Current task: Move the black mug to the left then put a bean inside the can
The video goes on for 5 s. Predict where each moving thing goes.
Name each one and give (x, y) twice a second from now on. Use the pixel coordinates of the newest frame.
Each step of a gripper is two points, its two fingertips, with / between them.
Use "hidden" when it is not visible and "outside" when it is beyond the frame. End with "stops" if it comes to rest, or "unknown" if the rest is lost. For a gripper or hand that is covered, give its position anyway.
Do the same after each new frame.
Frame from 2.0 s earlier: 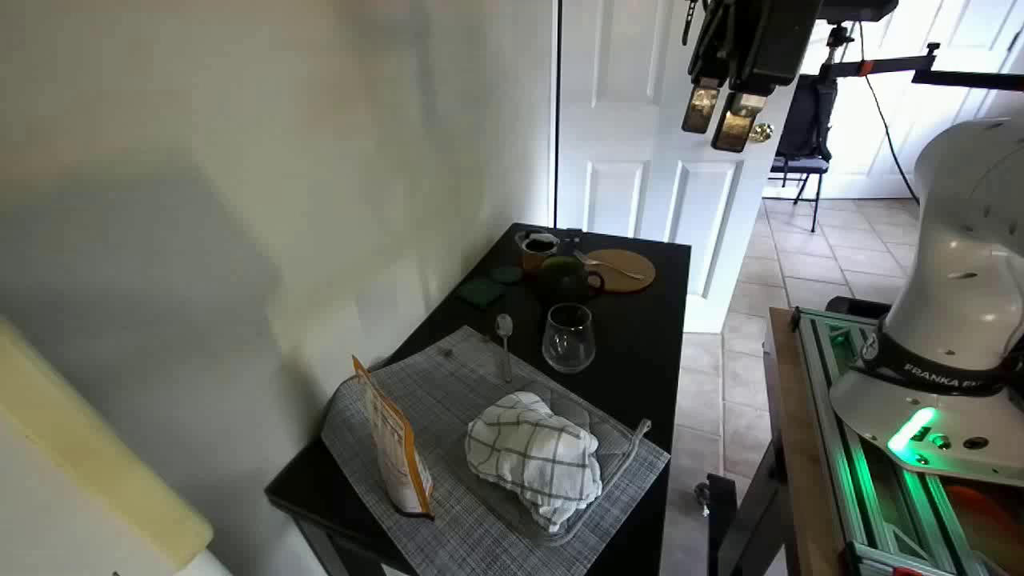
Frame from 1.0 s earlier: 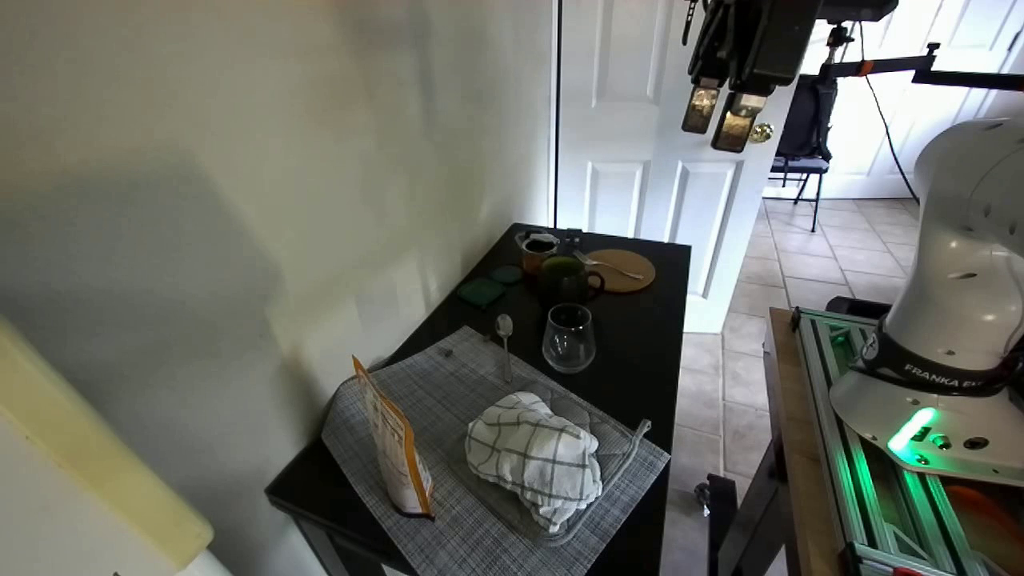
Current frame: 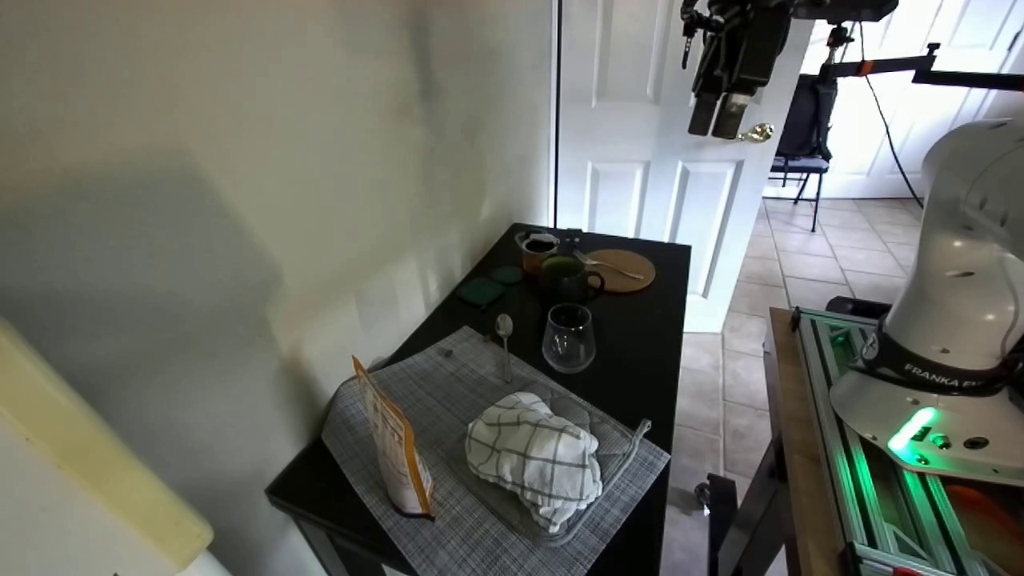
gripper: (696, 137)/(720, 141) (712, 148)/(740, 146) (707, 157)/(735, 157) (667, 212)/(682, 226) (652, 221)/(661, 237) (634, 225)/(641, 241) (614, 244)/(620, 263) (598, 261)/(604, 283) (585, 269)/(590, 289) (586, 280)/(590, 289) (587, 281)/(590, 286)

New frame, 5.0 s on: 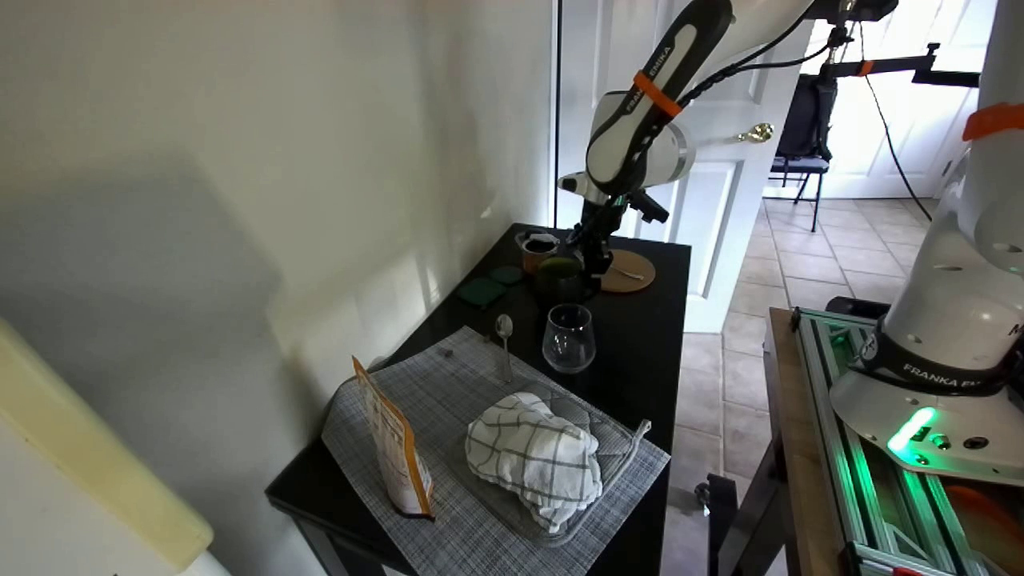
black mug with green interior: (563, 282) (559, 272) (538, 242) (523, 244) (477, 281) (451, 318) (435, 353) (427, 368) stops
gripper: (587, 281)/(590, 286) (586, 271)/(589, 276) (567, 242)/(569, 247) (558, 243)/(561, 249) (504, 263)/(508, 270) (467, 313)/(472, 321) (460, 341)/(465, 349) (451, 339)/(462, 357) (459, 276)/(471, 308) (478, 259)/(493, 281) (498, 266)/(521, 283)

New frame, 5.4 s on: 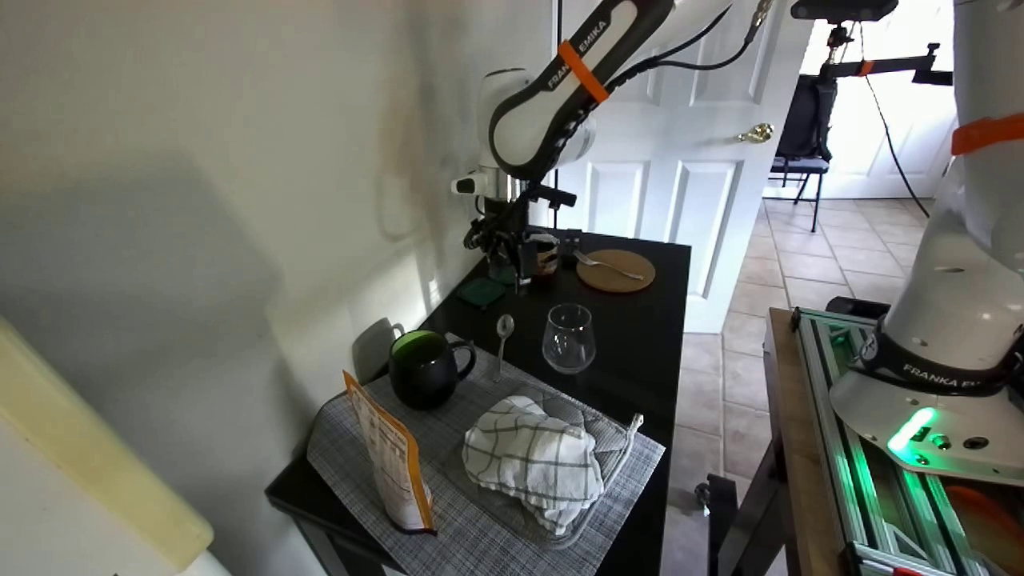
gripper: (496, 278)/(520, 295) (487, 298)/(512, 316) (468, 308)/(497, 328) (456, 333)/(475, 347) (455, 341)/(467, 349) (460, 341)/(463, 342) (474, 304)/(476, 306) (500, 247)/(501, 249) (533, 221)/(532, 223) (543, 220)/(543, 222) (541, 224)/(538, 229)

